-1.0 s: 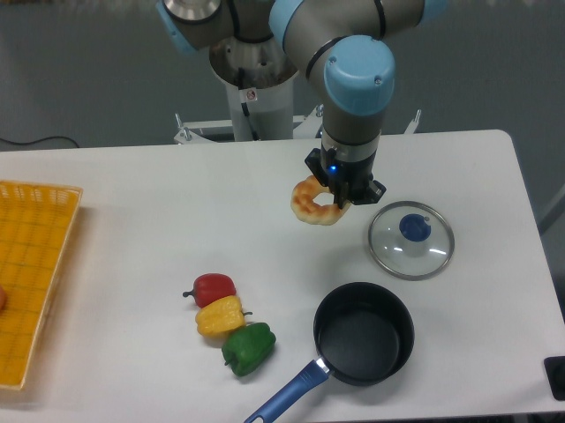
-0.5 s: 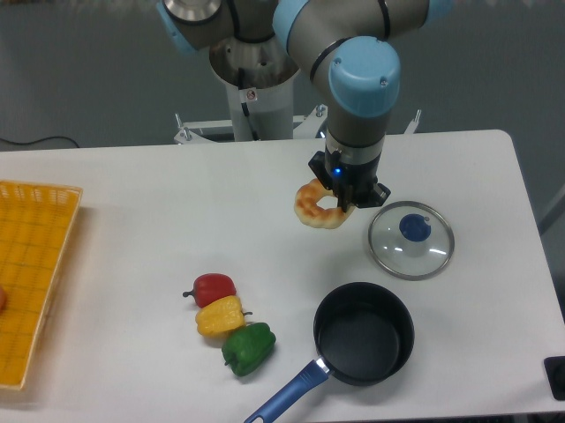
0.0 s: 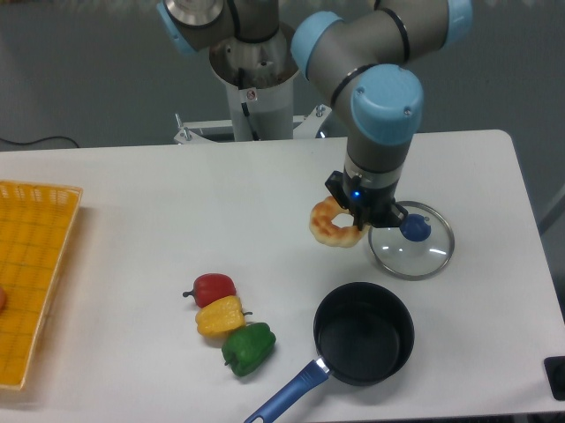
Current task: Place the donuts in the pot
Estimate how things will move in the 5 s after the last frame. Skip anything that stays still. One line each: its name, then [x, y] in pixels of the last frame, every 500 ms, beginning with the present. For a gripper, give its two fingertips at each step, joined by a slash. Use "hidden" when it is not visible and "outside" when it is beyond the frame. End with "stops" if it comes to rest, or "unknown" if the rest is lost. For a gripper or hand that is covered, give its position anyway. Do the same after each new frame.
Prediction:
glazed donut: [337, 222] [360, 230] [366, 248] [368, 268] [368, 287] [369, 300] [370, 315] [364, 317] [354, 316] [347, 315] [346, 314]
gripper: [358, 224]/[358, 224] [383, 232]/[383, 232] [395, 250]/[395, 250] [389, 274]/[389, 274] [389, 290]/[389, 290] [391, 302]/[391, 302] [393, 316]/[393, 316] [393, 330]/[393, 330] [403, 342]/[374, 323] [407, 342]/[363, 313] [405, 341]/[361, 313]

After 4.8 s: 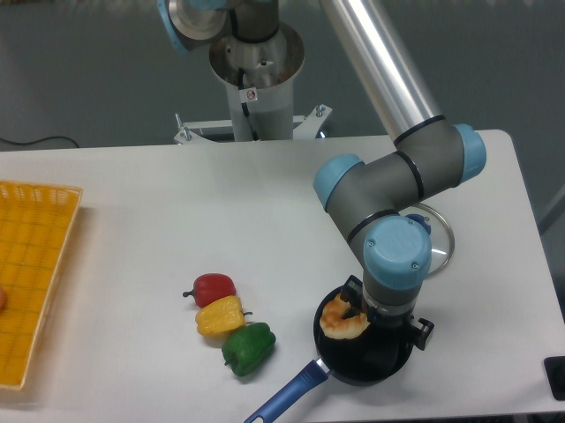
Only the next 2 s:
glazed donut: [347, 315] [344, 312] [360, 352] stops
gripper: [407, 342]/[362, 313] [399, 332]/[356, 304] [386, 318]/[343, 289] [392, 304]/[346, 276] [392, 252]/[350, 223]

